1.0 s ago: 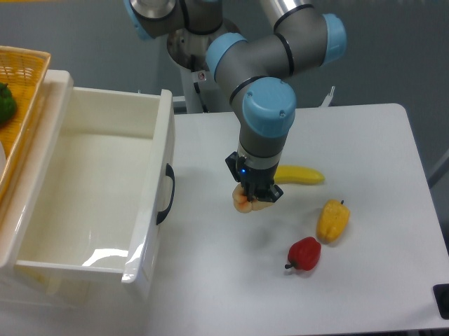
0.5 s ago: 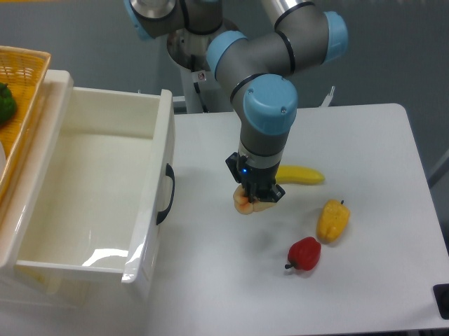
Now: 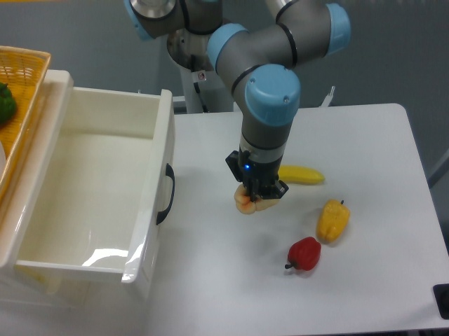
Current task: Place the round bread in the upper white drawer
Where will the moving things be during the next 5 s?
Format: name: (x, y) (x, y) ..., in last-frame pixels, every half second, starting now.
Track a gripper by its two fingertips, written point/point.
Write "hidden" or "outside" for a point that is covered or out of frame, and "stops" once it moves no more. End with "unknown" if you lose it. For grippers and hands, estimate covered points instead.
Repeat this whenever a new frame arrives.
round bread: (256, 199) (243, 197) (222, 192) (198, 181) (167, 176) (141, 175) (118, 174) (103, 176) (85, 187) (67, 201) (55, 210)
gripper: (254, 196)/(254, 196) (239, 193)/(239, 193) (218, 188)/(218, 188) (195, 177)/(195, 177) (162, 172)/(162, 172) (137, 170)/(137, 170) (114, 169)/(114, 169) (97, 173)/(97, 173) (90, 178)/(83, 174) (94, 184)/(72, 168) (96, 184)/(72, 167)

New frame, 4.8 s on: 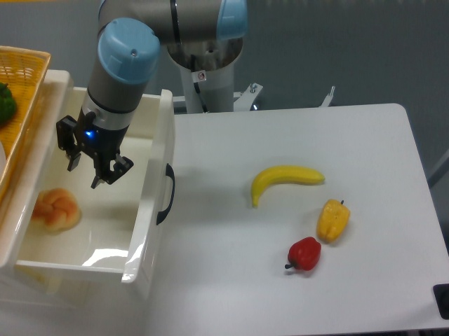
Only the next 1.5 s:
gripper: (95, 184)/(72, 167) (99, 183)/(75, 166) (143, 177)/(112, 160) (194, 175)/(150, 155)

